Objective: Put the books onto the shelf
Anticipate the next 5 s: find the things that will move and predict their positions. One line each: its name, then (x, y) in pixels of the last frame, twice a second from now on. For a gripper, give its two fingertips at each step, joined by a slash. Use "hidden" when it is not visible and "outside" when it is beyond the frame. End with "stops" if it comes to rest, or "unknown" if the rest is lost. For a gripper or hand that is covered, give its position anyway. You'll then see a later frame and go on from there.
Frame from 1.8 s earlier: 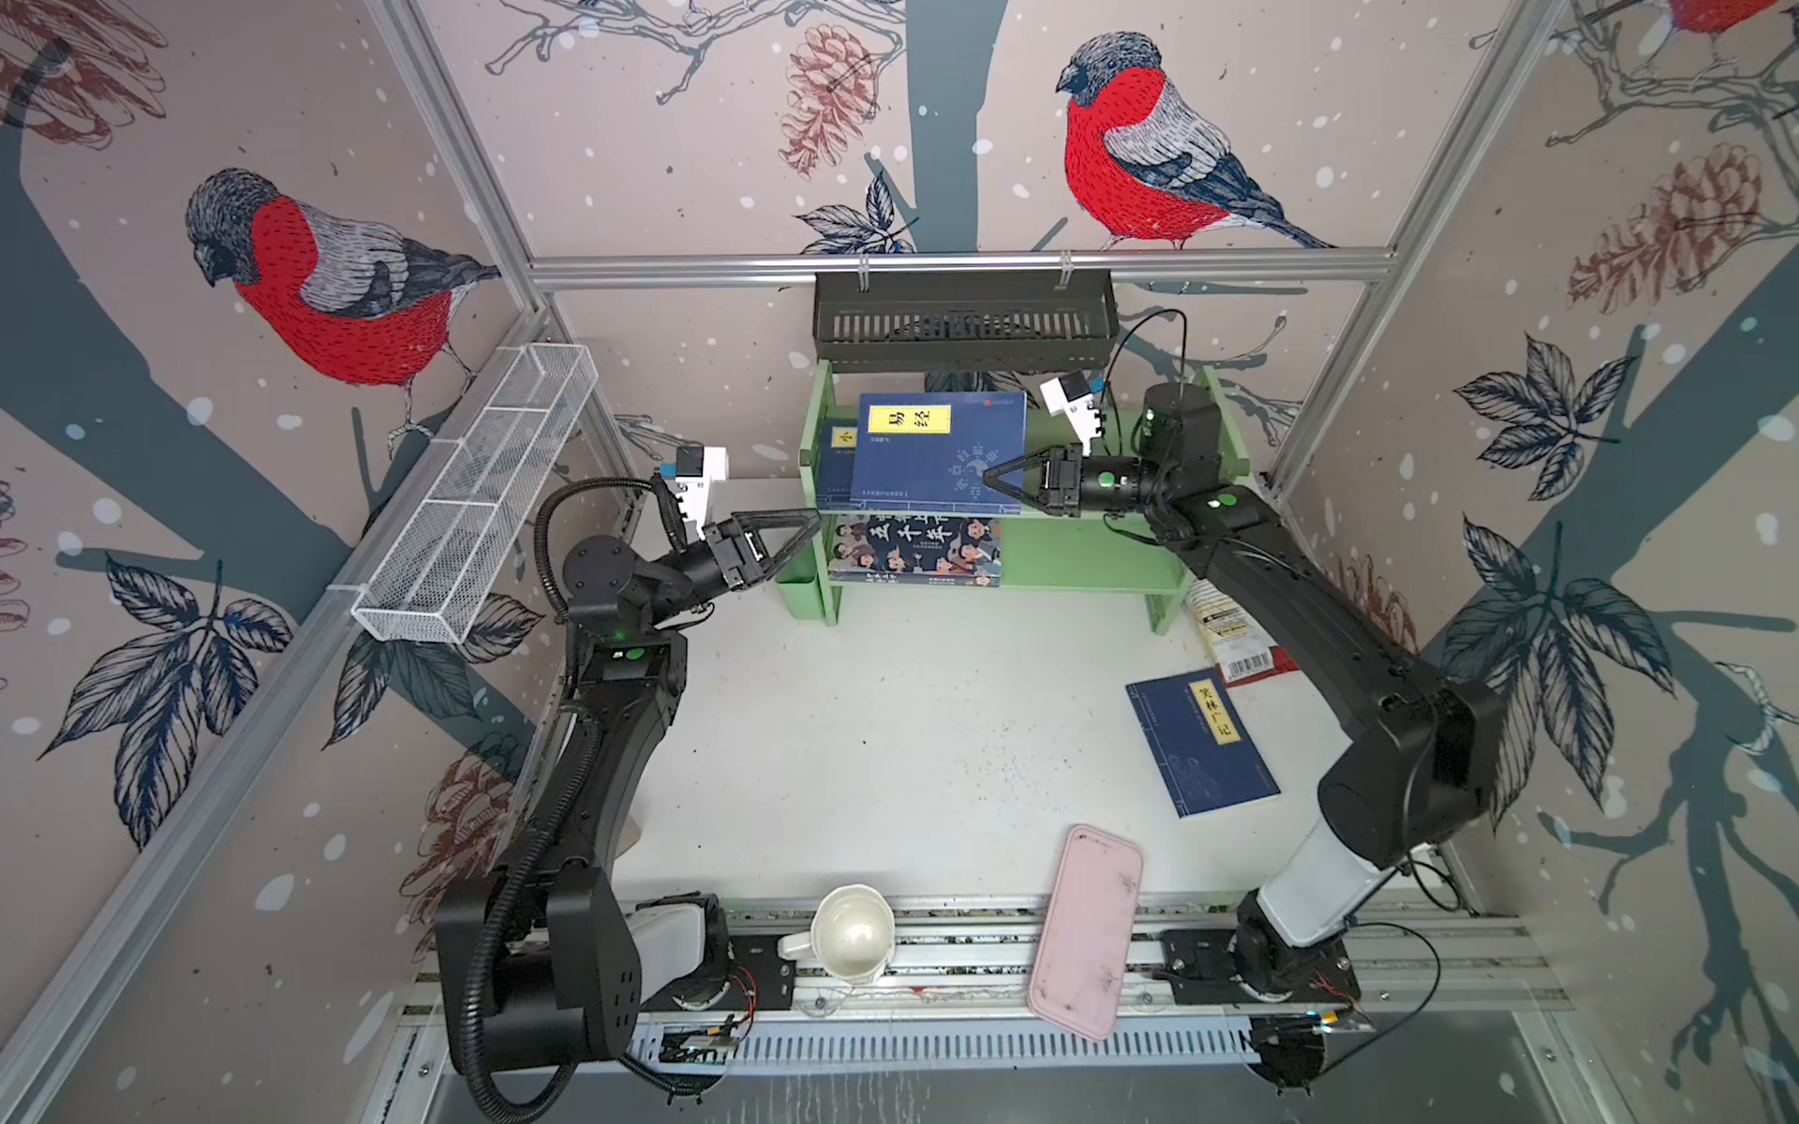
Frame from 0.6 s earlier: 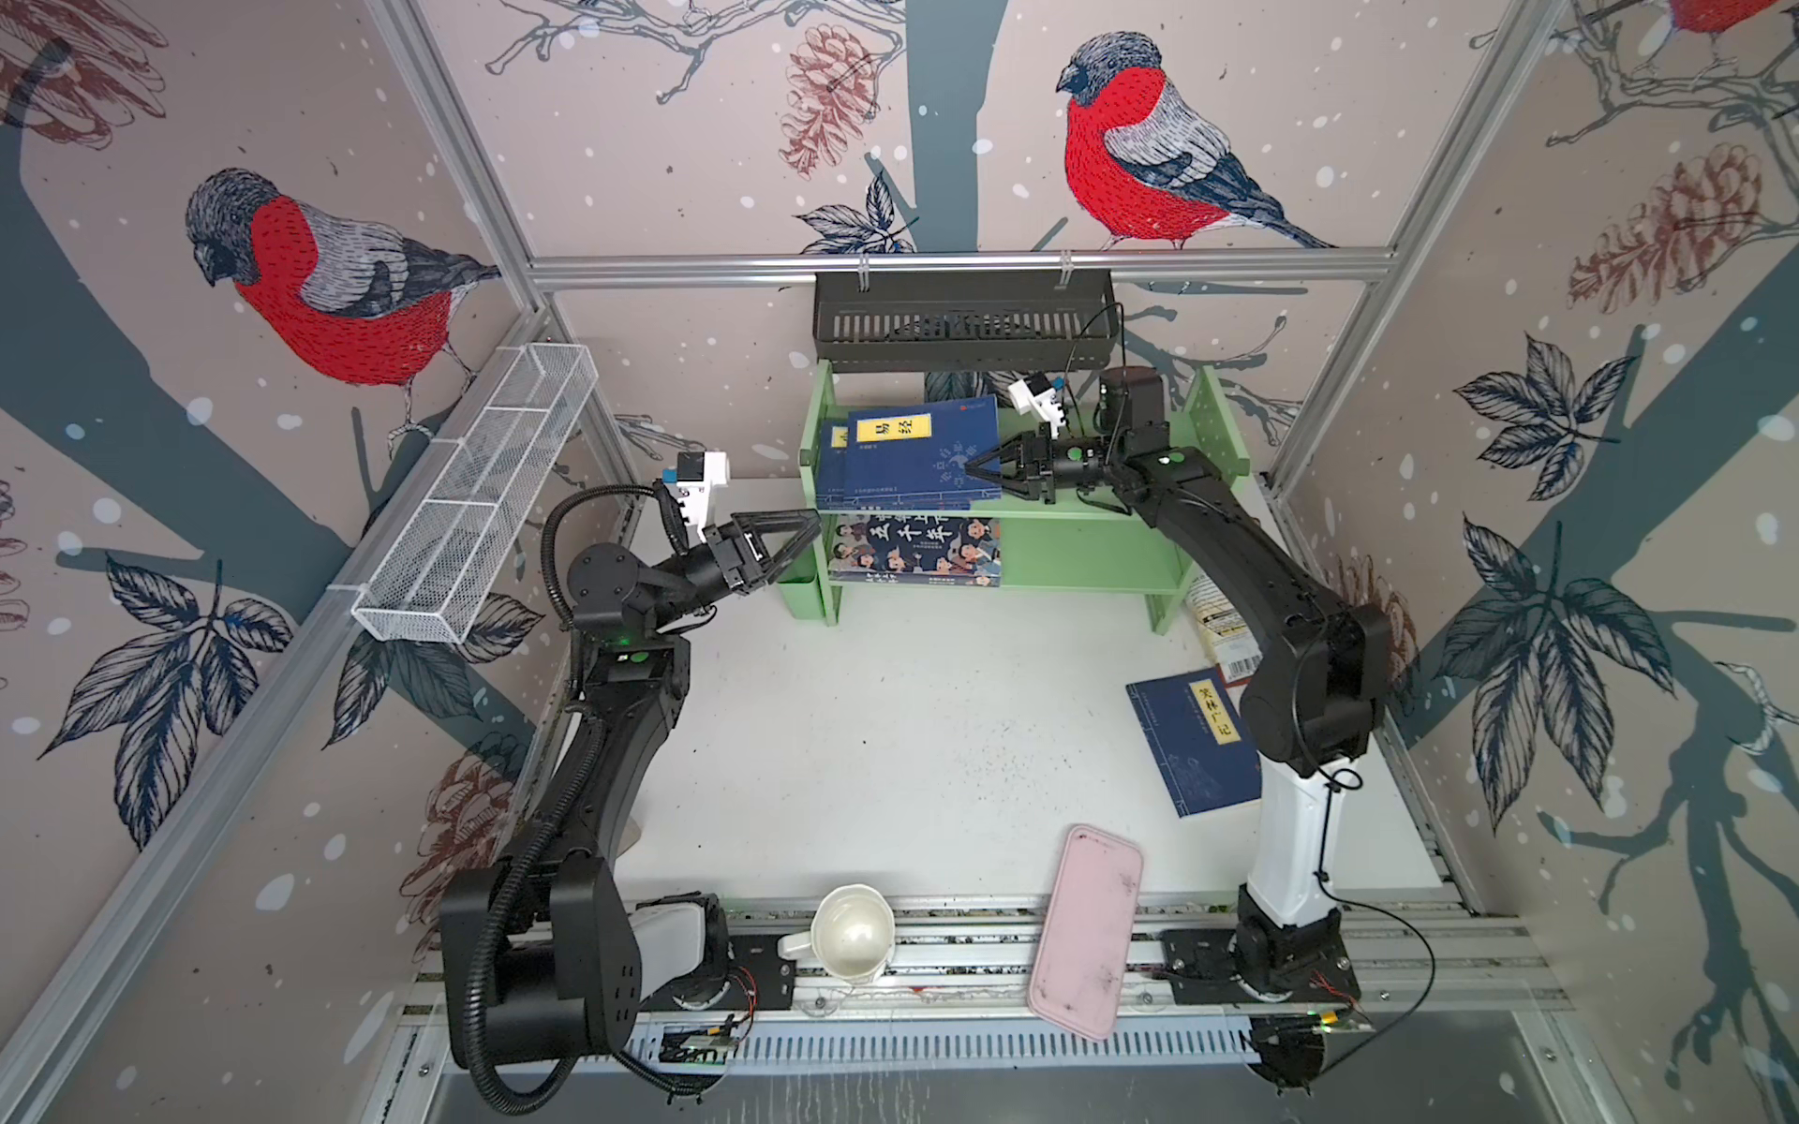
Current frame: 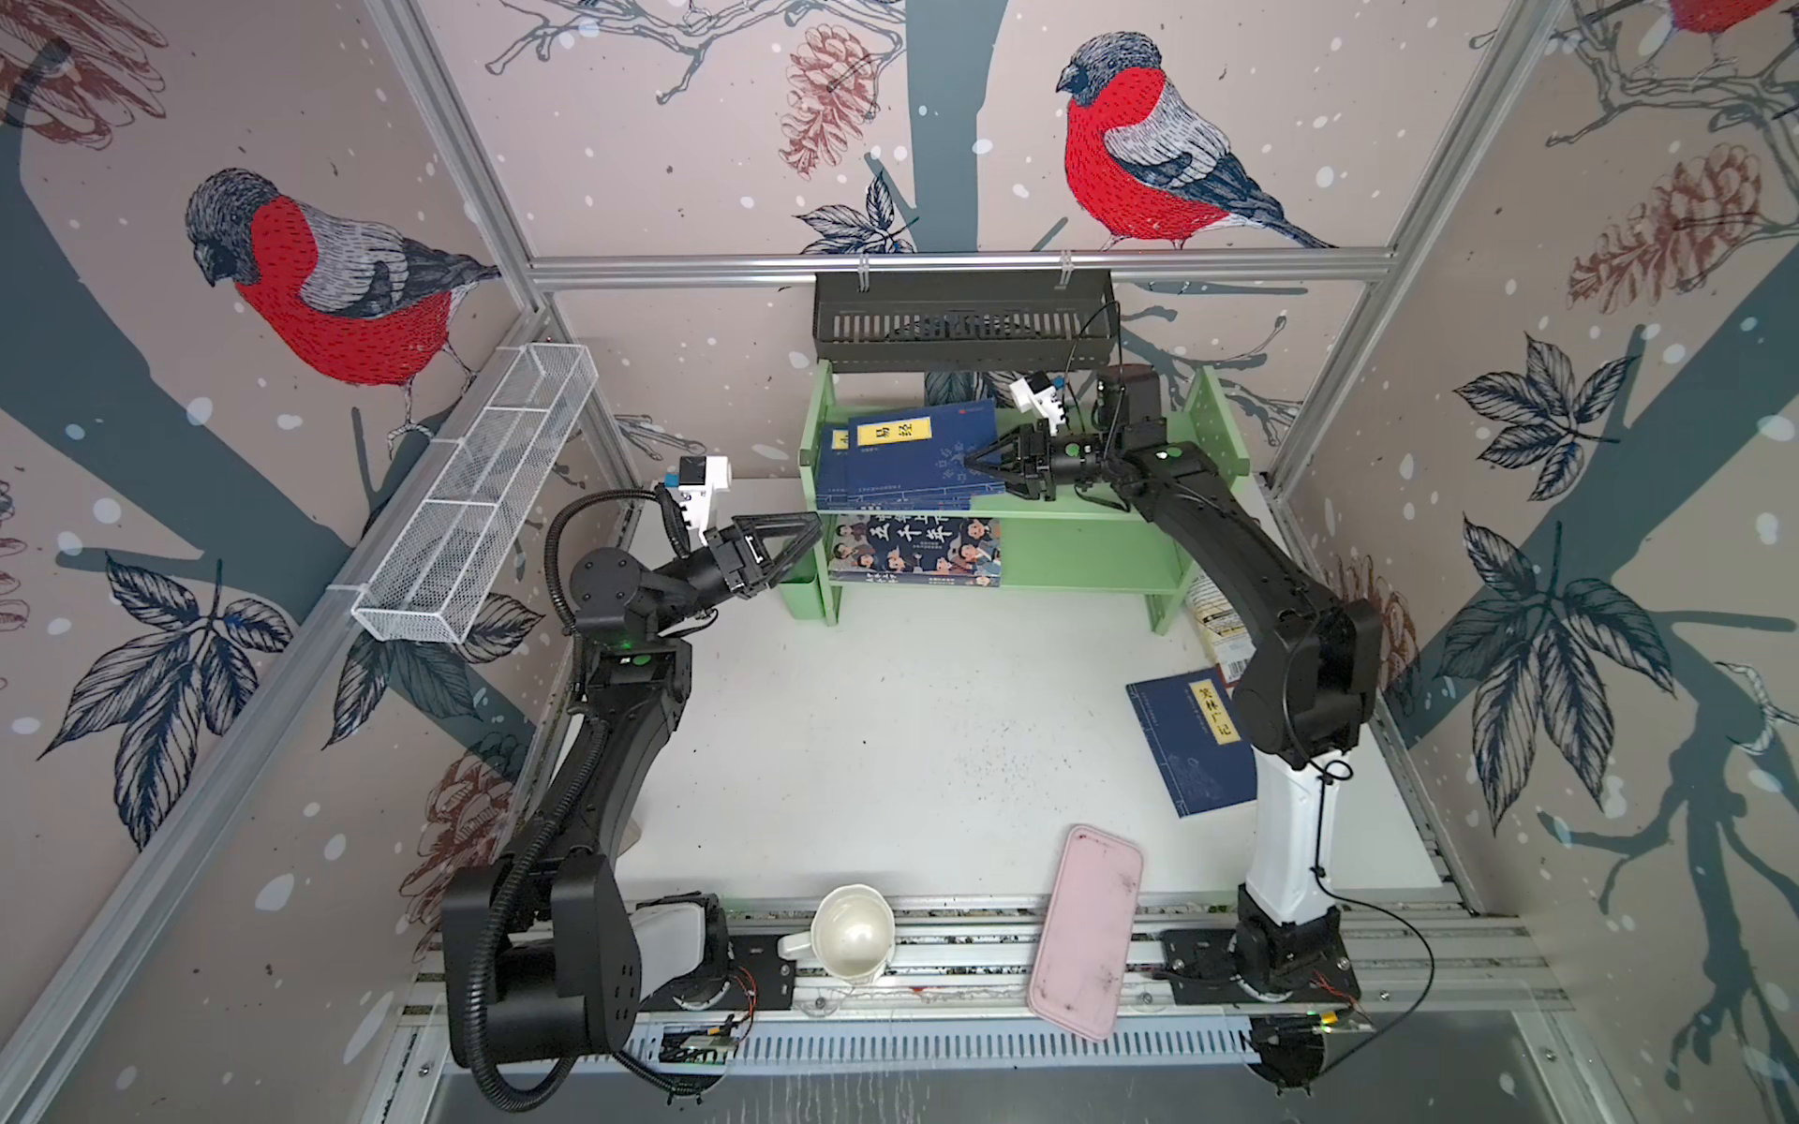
robot's left gripper: (819, 528)/(817, 518) (809, 504)/(818, 496) (773, 503)/(810, 505) (775, 509)/(813, 511) (781, 513)/(818, 514) (779, 514)/(818, 515) (770, 510)/(813, 518) (779, 516)/(823, 531) stops

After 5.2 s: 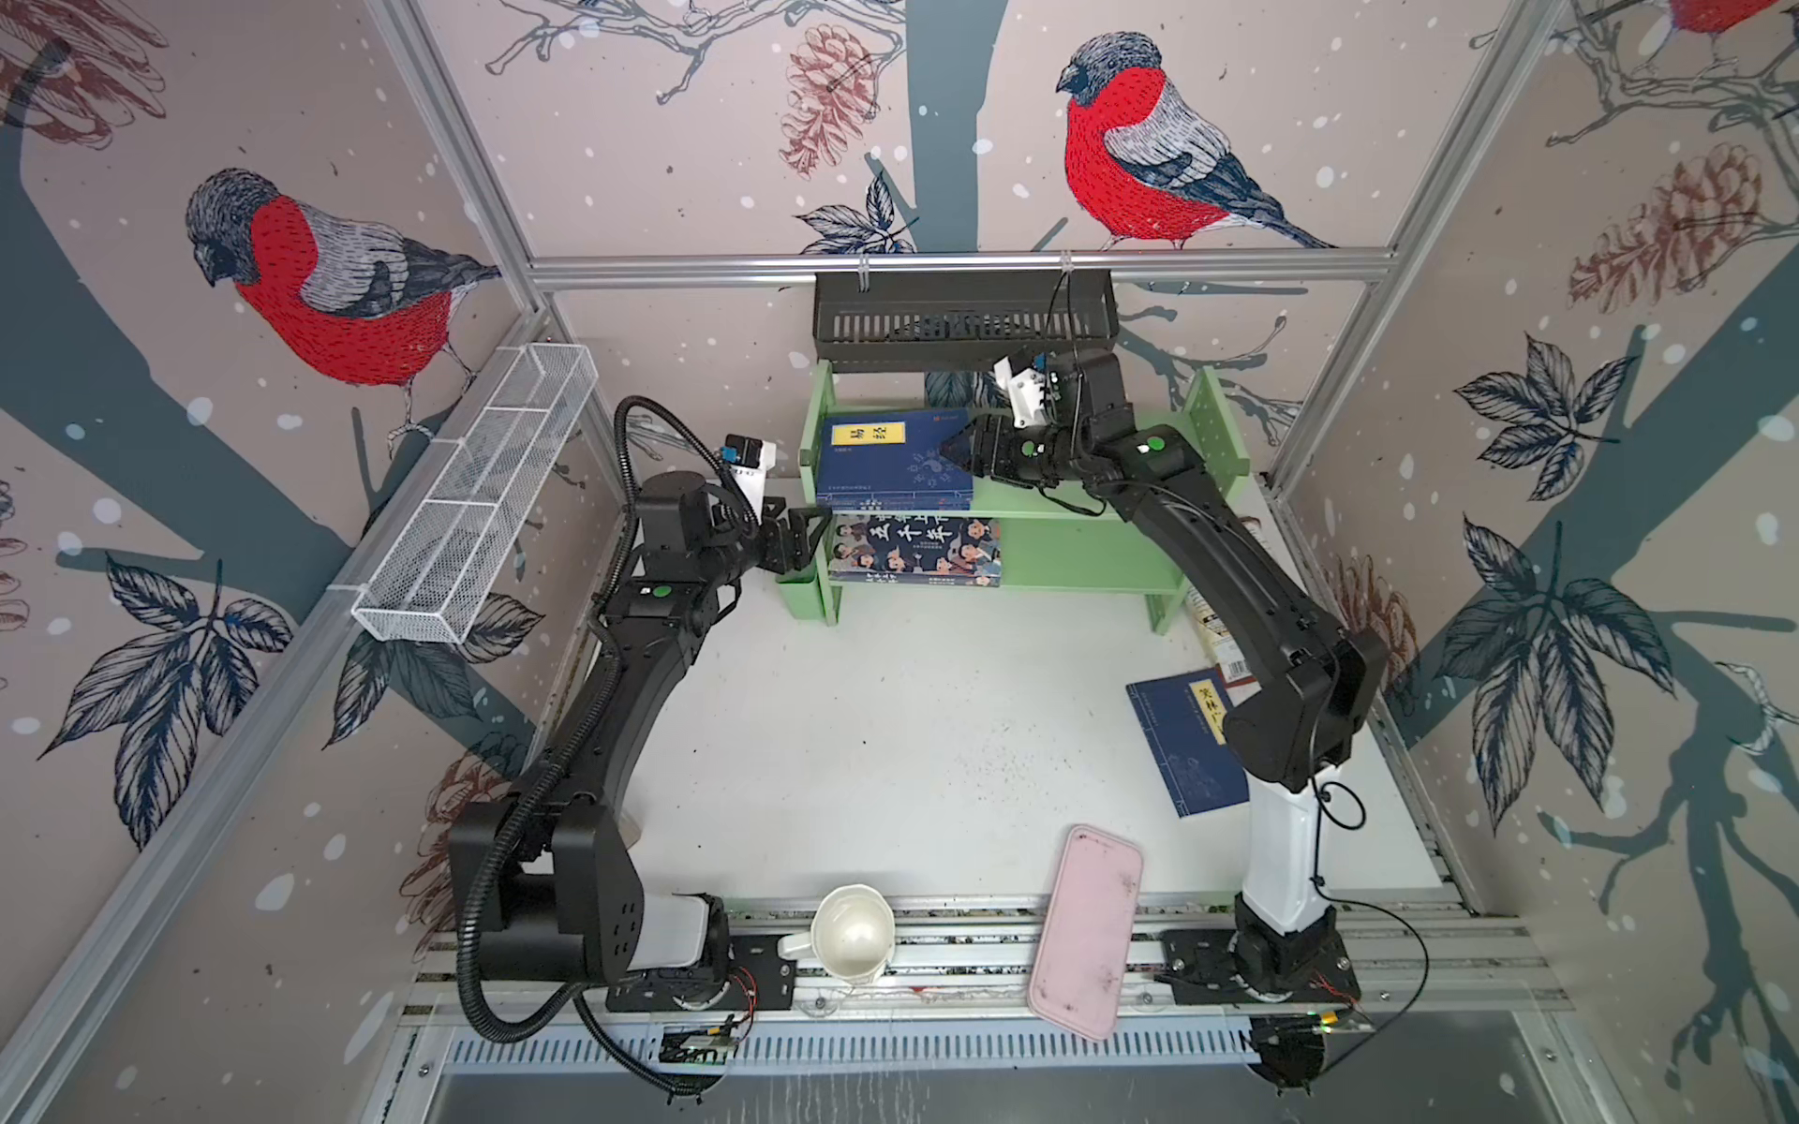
blue book with long yellow label: (1200, 742) (1200, 742) (1200, 742) (1200, 742) (1200, 742) (1200, 742) (1200, 742) (1199, 742) (1195, 740) (1190, 739) (1146, 734)
robot's left gripper: (787, 501)/(830, 512) (784, 497)/(827, 506) (784, 497)/(827, 504) (783, 495)/(826, 503) (785, 516)/(828, 527) (820, 565)/(853, 575) (846, 589)/(874, 599) (860, 599)/(886, 610) (863, 607)/(890, 617) stops
robot's right gripper: (940, 449)/(969, 457) (939, 448)/(967, 456) (943, 445)/(972, 454) (953, 435)/(983, 444) (1002, 439)/(1037, 446) (1137, 562)/(1184, 580) (1189, 636)/(1238, 676) (1228, 661)/(1272, 710) (1225, 688)/(1268, 737) (1197, 693)/(1240, 738) (1145, 687)/(1189, 723)

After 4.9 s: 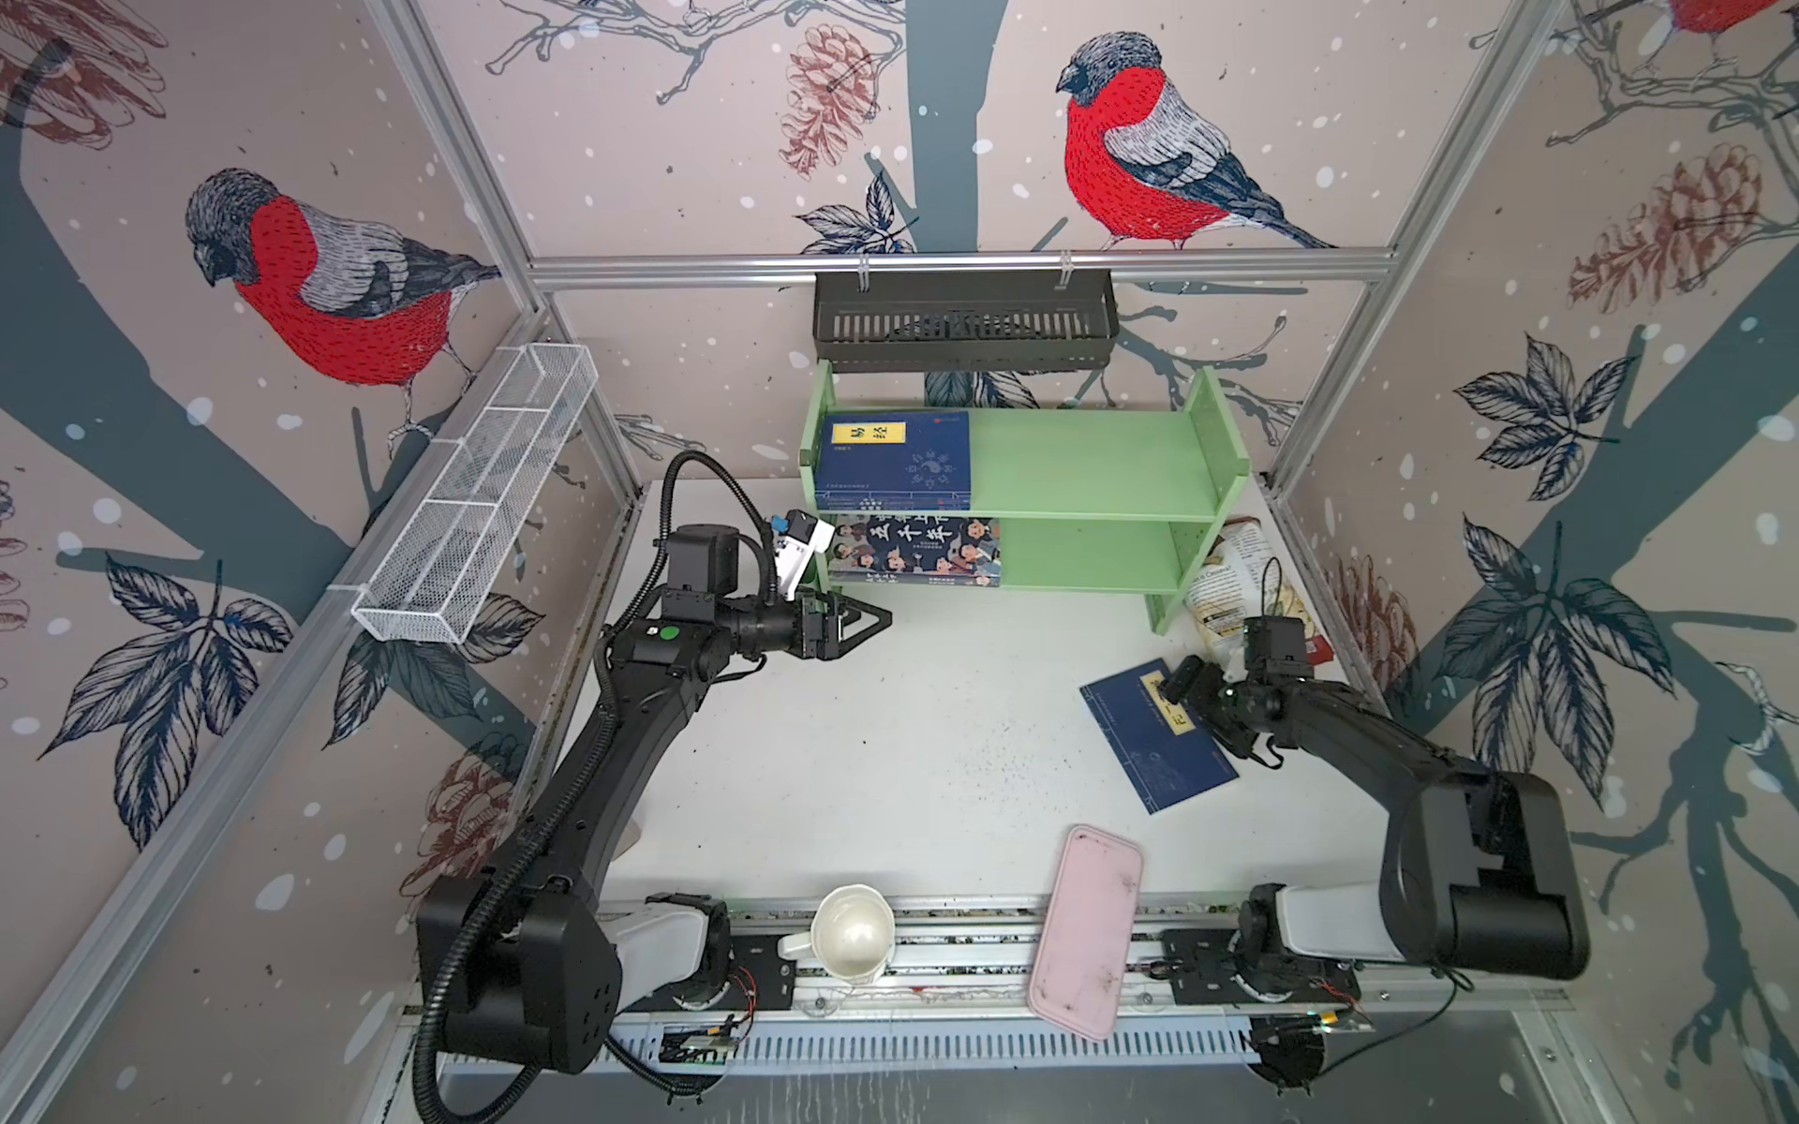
blue book with long yellow label: (1158, 733) (1105, 736) (1099, 736) (1059, 736) (1036, 738) (1010, 739) (974, 741) (964, 742) (947, 742) stops
robot's left gripper: (862, 611)/(890, 618) (869, 632)/(896, 636) (876, 650)/(904, 650) (872, 672)/(902, 667) (868, 701)/(900, 689) (870, 709)/(903, 695) (864, 723)/(900, 707) (866, 742)/(903, 726) (883, 738)/(916, 723) stops
robot's right gripper: (1161, 689)/(1206, 727) (1118, 678)/(1162, 714) (1127, 690)/(1170, 726) (1059, 696)/(1098, 727) (1038, 693)/(1079, 722) (1011, 713)/(1049, 734) (978, 714)/(1015, 734) (979, 723)/(1013, 742) (970, 729)/(995, 746) (967, 718)/(984, 731) (973, 735)/(998, 748)

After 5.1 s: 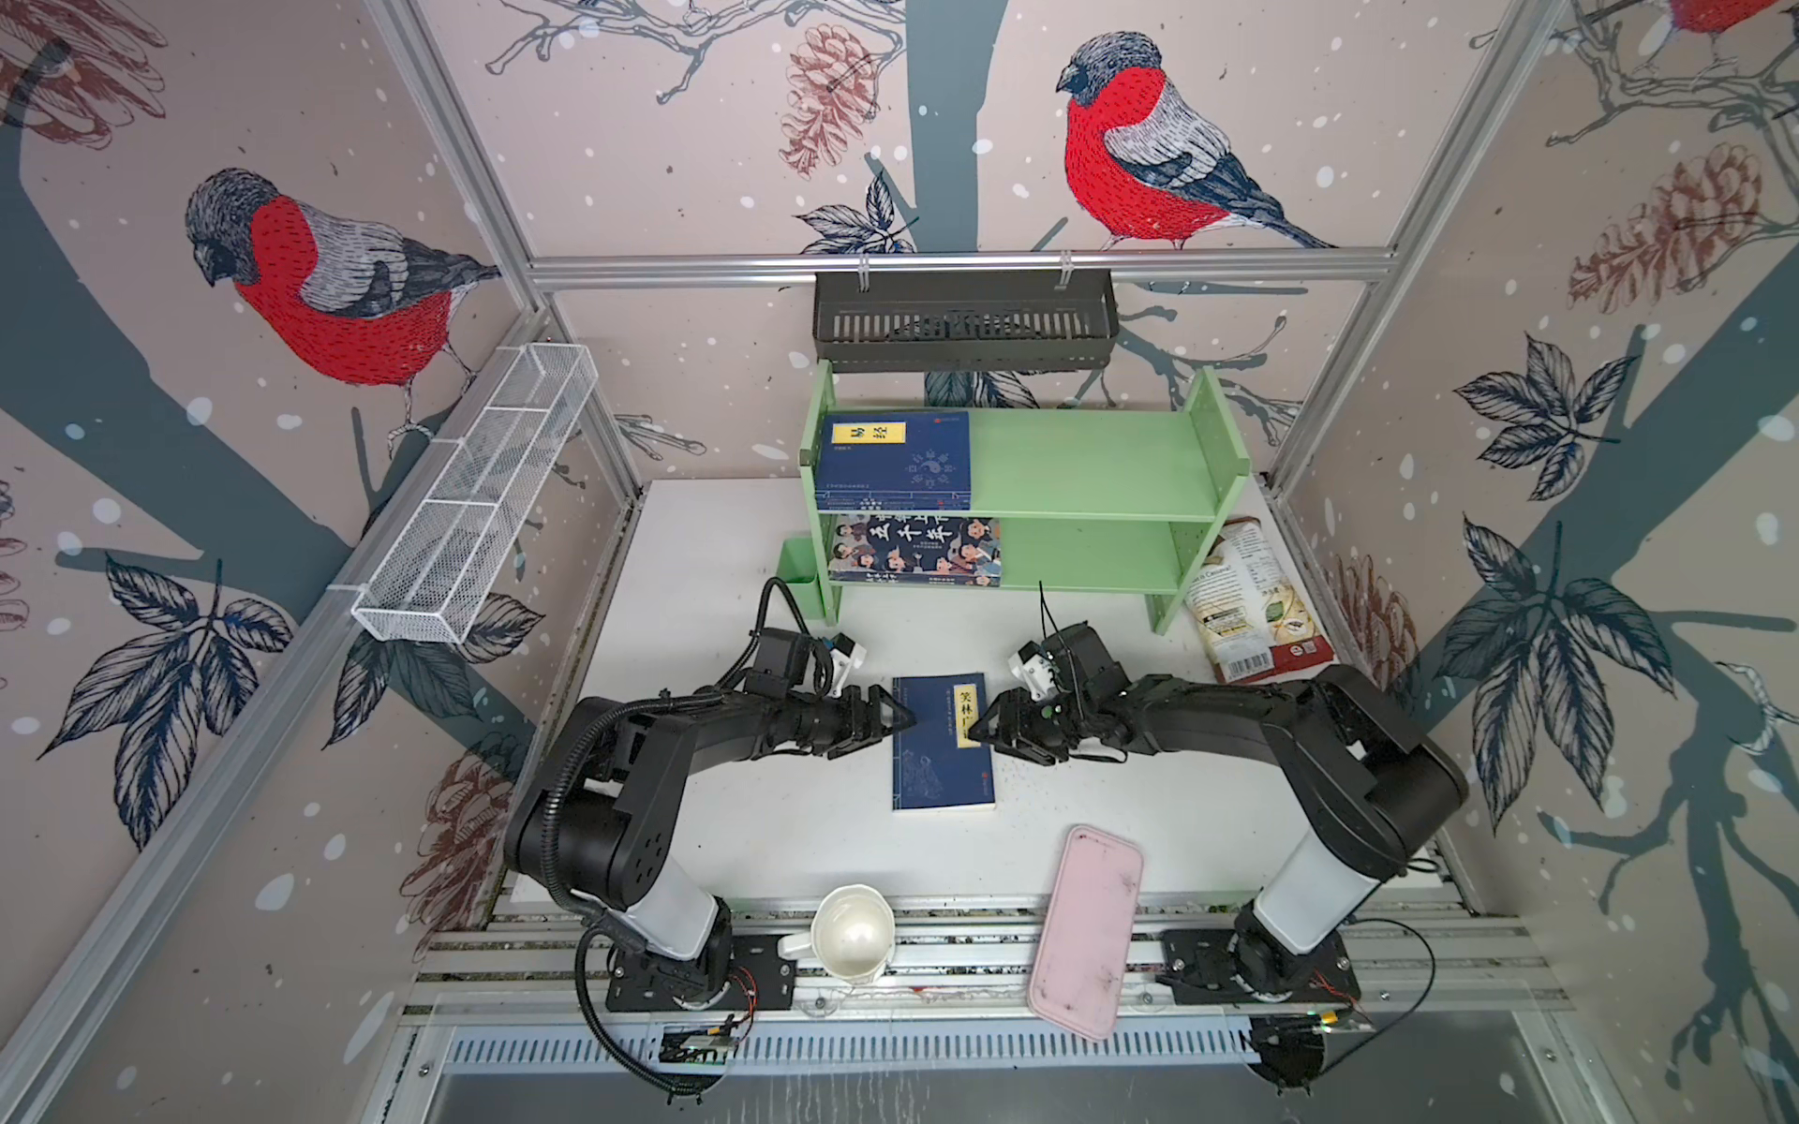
blue book with long yellow label: (942, 739) (930, 738) (925, 736) (931, 728) (938, 714) (930, 695) (909, 680) (909, 626) (916, 534) (902, 474) (873, 435)
robot's left gripper: (882, 736)/(914, 721) (882, 738)/(913, 722) (879, 737)/(912, 722) (878, 733)/(911, 718) (861, 705)/(891, 693) (872, 718)/(896, 701) (894, 695)/(895, 693) (892, 677)/(895, 677) (902, 568)/(904, 569) (866, 450)/(868, 449) (857, 437)/(857, 434)
robot's right gripper: (970, 736)/(994, 749) (962, 736)/(976, 745) (954, 732)/(964, 738) (960, 734)/(962, 735) (966, 711)/(967, 712) (960, 691)/(962, 692) (946, 682)/(948, 683) (979, 627)/(1000, 638) (1065, 558)/(1089, 569) (1053, 525)/(1070, 533) (952, 519)/(972, 524)

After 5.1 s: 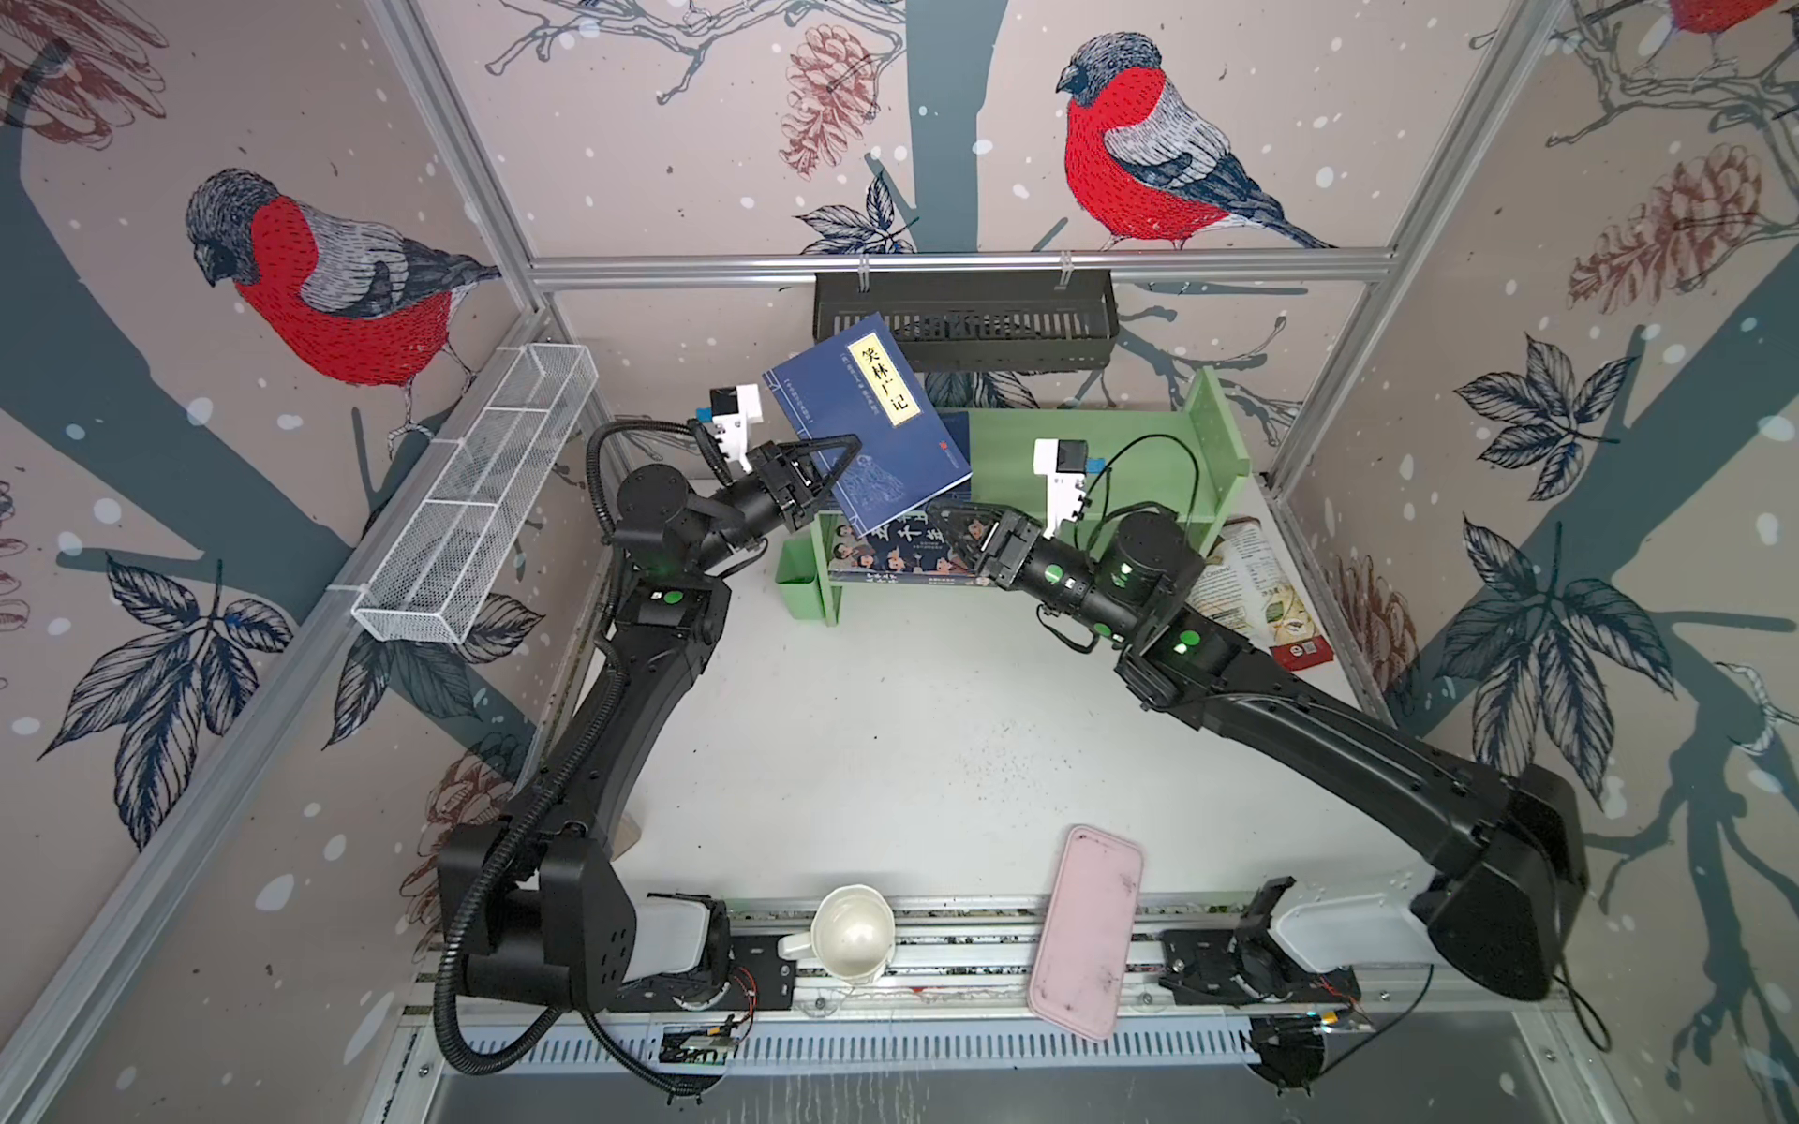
blue book with long yellow label: (866, 424) (871, 438) (885, 427) (915, 443) (949, 487) (941, 539) (922, 558) (911, 528) (912, 498) (920, 469) (938, 449)
robot's left gripper: (856, 444)/(856, 441) (862, 458)/(862, 455) (859, 462)/(858, 459) (847, 509)/(843, 494) (846, 548)/(845, 544) (858, 559)/(853, 554) (871, 563)/(871, 563) (862, 527)/(861, 526) (859, 510)/(857, 508) (841, 511)/(840, 504) (809, 488)/(828, 487)
robot's right gripper: (930, 505)/(949, 513) (894, 485)/(907, 492) (892, 477)/(893, 478) (953, 462)/(954, 463) (988, 518)/(988, 518) (991, 561)/(991, 560) (969, 582)/(970, 579) (977, 567)/(984, 564) (965, 548)/(966, 548) (978, 511)/(979, 511) (1006, 487)/(1007, 488)

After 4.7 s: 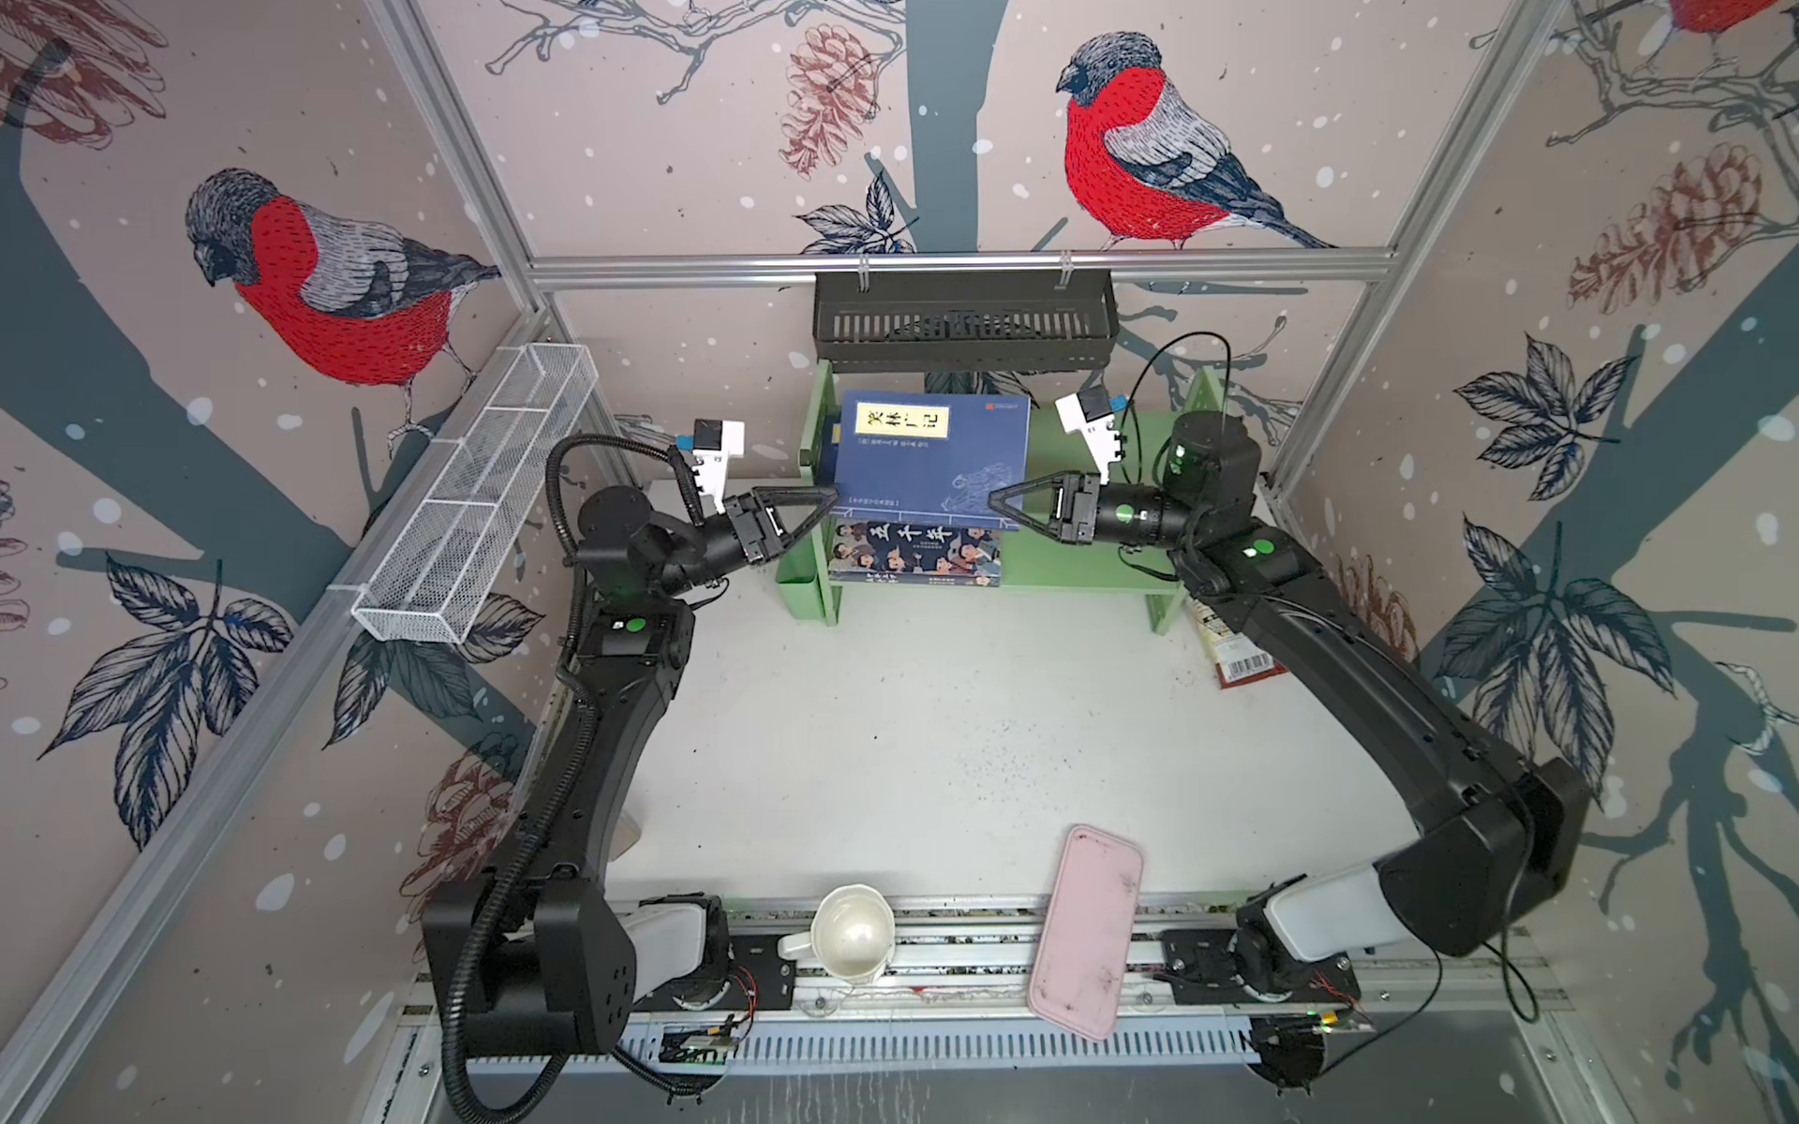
robot's right gripper: (992, 498)/(993, 498) (1002, 479)/(1003, 480) (993, 468)/(995, 470) (989, 468)/(990, 470) (984, 477)/(985, 481) (982, 473)/(984, 477) (980, 471)/(982, 474) (978, 471)/(979, 474) (973, 470)/(976, 477) (978, 457)/(989, 475) (999, 445)/(1015, 458)

